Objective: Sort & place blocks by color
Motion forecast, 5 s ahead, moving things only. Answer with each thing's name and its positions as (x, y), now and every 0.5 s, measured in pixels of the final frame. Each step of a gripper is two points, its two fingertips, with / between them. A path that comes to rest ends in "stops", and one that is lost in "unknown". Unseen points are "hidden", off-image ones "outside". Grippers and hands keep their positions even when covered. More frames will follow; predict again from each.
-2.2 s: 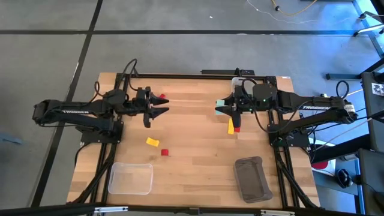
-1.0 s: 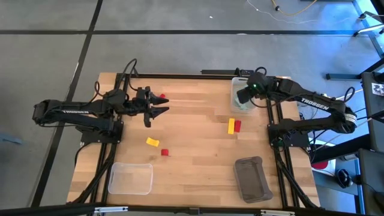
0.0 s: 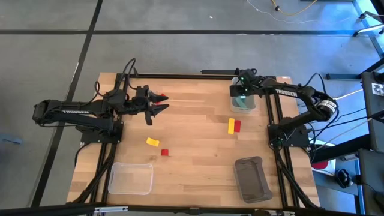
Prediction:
robot's right gripper: (238, 91)/(243, 91) (236, 87)/(240, 87) (236, 89)/(240, 89) (237, 91)/(241, 91) (240, 96)/(245, 95) (238, 96)/(246, 95) (235, 91)/(242, 89) (223, 89)/(225, 84) (221, 93)/(221, 87) (221, 100)/(220, 90) (221, 100)/(220, 90)

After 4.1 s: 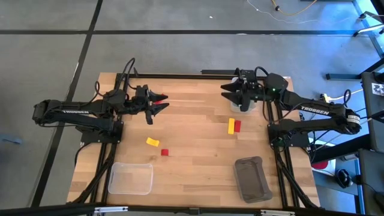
robot's left gripper: (168, 97)/(169, 103) (168, 97)/(169, 103) (168, 97)/(169, 103) (168, 97)/(169, 103) (168, 97)/(169, 104) (169, 105)/(169, 112) (160, 119)/(162, 123) (145, 133)/(150, 136) (145, 137)/(151, 140) (146, 139)/(152, 142) (149, 140)/(150, 140)

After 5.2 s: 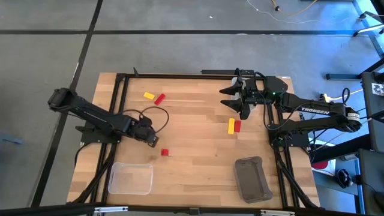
yellow arch block: hidden hidden (164, 110) (165, 110) (167, 109) (174, 111) (182, 112) (184, 113) (184, 110) (194, 111) (204, 112)
robot's left gripper: (150, 136)/(150, 136) (154, 113)/(155, 113) (160, 107)/(160, 107) (162, 107)/(162, 108) (163, 106)/(163, 106) (174, 108)/(174, 108) (180, 111)/(180, 111) (181, 112)/(181, 112) (181, 109)/(181, 109) (172, 96)/(173, 97) (157, 97)/(158, 100)
robot's right gripper: (221, 101)/(220, 91) (221, 101)/(220, 91) (221, 101)/(220, 91) (221, 101)/(220, 91) (219, 102)/(218, 92) (198, 116)/(198, 105) (185, 119)/(185, 107) (180, 119)/(180, 109) (181, 115)/(181, 109) (197, 115)/(197, 109) (212, 117)/(213, 112)

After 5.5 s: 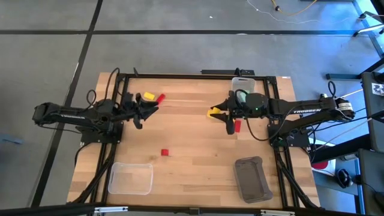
yellow arch block: (214, 113) (214, 113) (214, 113) (214, 113) (219, 125) (223, 137) (234, 153) (247, 171) (248, 174) (251, 175) (251, 176)
robot's right gripper: (210, 114)/(211, 109) (210, 114)/(211, 109) (210, 114)/(211, 109) (210, 114)/(211, 109) (210, 115)/(211, 110) (215, 129)/(214, 124) (242, 168)/(242, 163) (245, 179)/(246, 173) (244, 179)/(245, 174) (246, 181)/(247, 173) (246, 173)/(247, 166)

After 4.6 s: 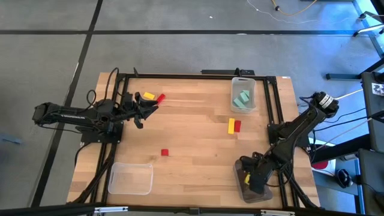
robot's right gripper: (248, 183)/(249, 174) (239, 163)/(240, 156) (219, 131)/(221, 124) (205, 128)/(207, 121) (201, 127)/(203, 119) stops

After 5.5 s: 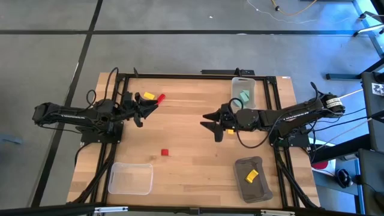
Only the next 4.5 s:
long red block: (160, 99) (160, 99) (160, 99) (160, 99) (160, 99) (160, 99) (160, 99) (161, 99) (167, 98) (164, 105)
robot's left gripper: (158, 101)/(158, 105) (158, 101)/(158, 105) (159, 103)/(161, 108) (151, 101)/(156, 108) (155, 97)/(161, 101) (158, 96)/(164, 100) (157, 99)/(163, 103) (159, 102)/(161, 103) (168, 98)/(169, 100) (163, 107)/(165, 110)

